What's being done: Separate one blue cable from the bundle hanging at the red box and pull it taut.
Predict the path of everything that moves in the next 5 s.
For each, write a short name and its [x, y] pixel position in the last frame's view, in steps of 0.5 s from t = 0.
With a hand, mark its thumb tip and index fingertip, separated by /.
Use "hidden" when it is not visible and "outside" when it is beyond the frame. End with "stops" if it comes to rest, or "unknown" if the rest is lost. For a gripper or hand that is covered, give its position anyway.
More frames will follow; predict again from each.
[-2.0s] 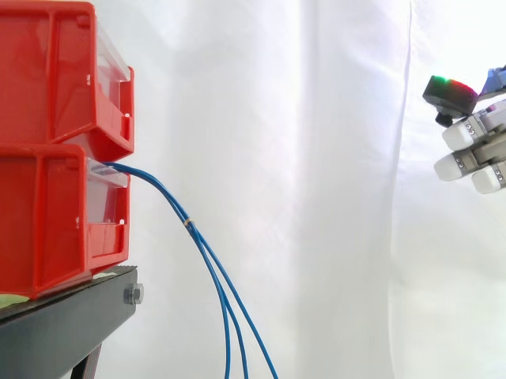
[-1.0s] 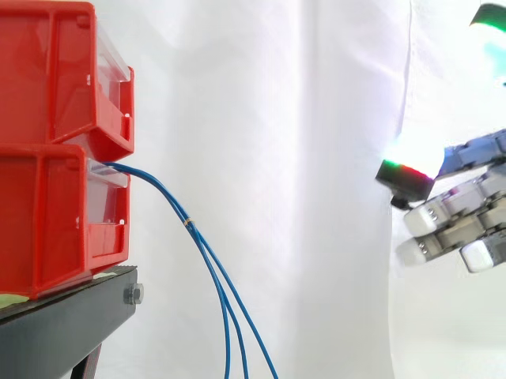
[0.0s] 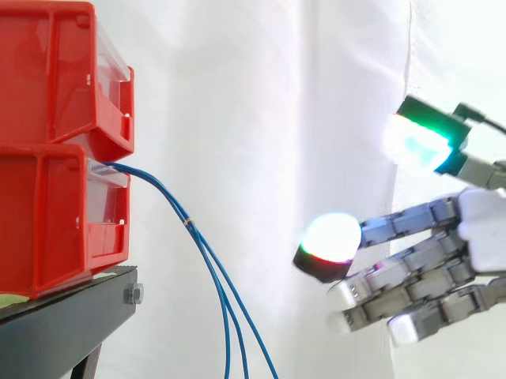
blue cable: [207, 253] [208, 253] [208, 253] [215, 253] [215, 253] [222, 250] [238, 247] [280, 225] [302, 182] [299, 172] [295, 158]
blue cable with tape marker: [210, 251] [210, 251] [210, 251] [210, 253] [210, 253] [215, 253] [229, 253] [279, 227] [305, 183] [303, 173] [299, 160]
blue cable: [202, 252] [203, 252] [203, 252] [209, 252] [208, 253] [209, 254] [222, 256] [270, 231] [299, 189] [297, 174] [294, 158]
five-fingered robot hand: [398, 139]/[323, 235] [361, 172]/[286, 263] [324, 205]/[249, 291] [274, 239]/[190, 332] [263, 221]/[166, 327] [251, 216]/[183, 323] [246, 217]/[191, 323] [267, 158]/[221, 257] [281, 125]/[255, 207] [279, 141]/[264, 188] [278, 133]/[268, 171]

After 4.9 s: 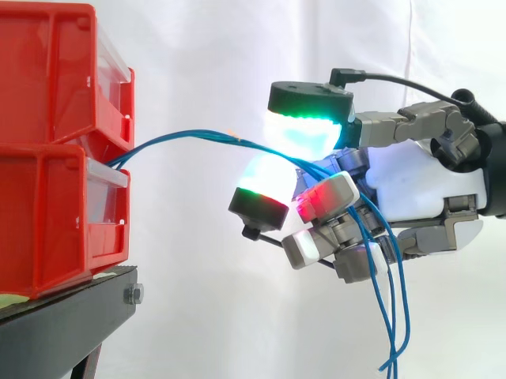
blue cable: [294, 161] [298, 145] [299, 142] [300, 135] [295, 133] [297, 170] [300, 158] [300, 154] [302, 148] [305, 139] [303, 137]
blue cable with tape marker: [297, 162] [309, 149] [310, 146] [312, 139] [303, 137] [301, 173] [305, 161] [305, 157] [308, 152] [317, 161] [316, 162]
blue cable: [293, 161] [297, 145] [298, 142] [300, 135] [296, 134] [295, 170] [298, 157] [299, 153] [301, 148] [303, 140] [302, 138]
five-fingered robot hand: [276, 137]/[266, 174] [286, 117]/[277, 156] [275, 112]/[281, 154] [282, 103]/[282, 148] [283, 103]/[277, 144] [273, 141]/[256, 177] [283, 122]/[271, 164] [284, 107]/[279, 162] [284, 117]/[283, 156] [306, 125]/[290, 149] [280, 109]/[290, 148]

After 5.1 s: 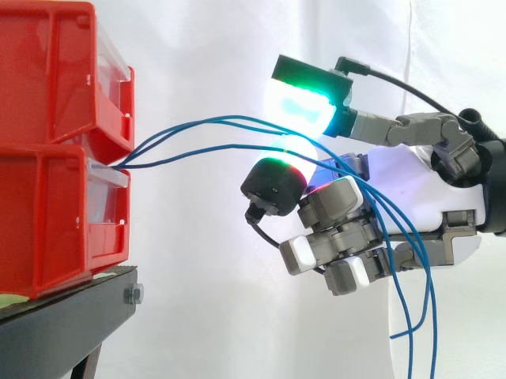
blue cable: [303, 137] [301, 138] [303, 141] [304, 143] [305, 144] [306, 145] [318, 147] [318, 153] [317, 167] stops
blue cable with tape marker: [316, 162] [315, 160] [316, 160] [316, 164] [315, 167] [315, 168] [299, 177] [270, 209] [229, 221] [237, 223] [237, 223]
blue cable: [302, 138] [301, 139] [302, 141] [302, 149] [302, 157] [302, 160] [290, 164] [279, 167] [221, 226] stops
five-fingered robot hand: [275, 107]/[290, 148] [285, 105]/[288, 148] [284, 108]/[286, 148] [281, 112]/[286, 151] [277, 115]/[286, 153] [276, 118]/[286, 154] [279, 108]/[288, 151] [282, 117]/[291, 158] [283, 132]/[291, 174] stops

